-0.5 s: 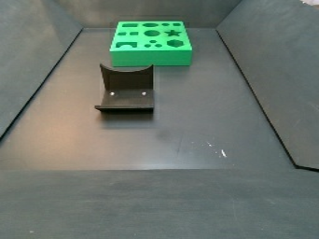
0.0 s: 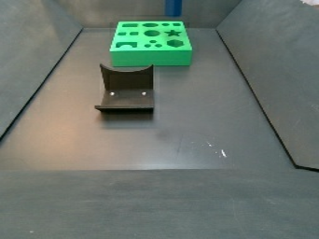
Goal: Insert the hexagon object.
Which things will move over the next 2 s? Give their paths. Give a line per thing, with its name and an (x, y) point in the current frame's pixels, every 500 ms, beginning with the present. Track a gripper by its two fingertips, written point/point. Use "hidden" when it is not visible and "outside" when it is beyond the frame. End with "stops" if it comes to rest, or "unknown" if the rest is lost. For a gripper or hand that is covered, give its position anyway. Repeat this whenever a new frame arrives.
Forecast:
blue hexagonal peg: (173, 6) (175, 14) (177, 20) (181, 22) (179, 24)
robot gripper: outside outside outside (172, 5)/(193, 6) (170, 16)/(191, 17)

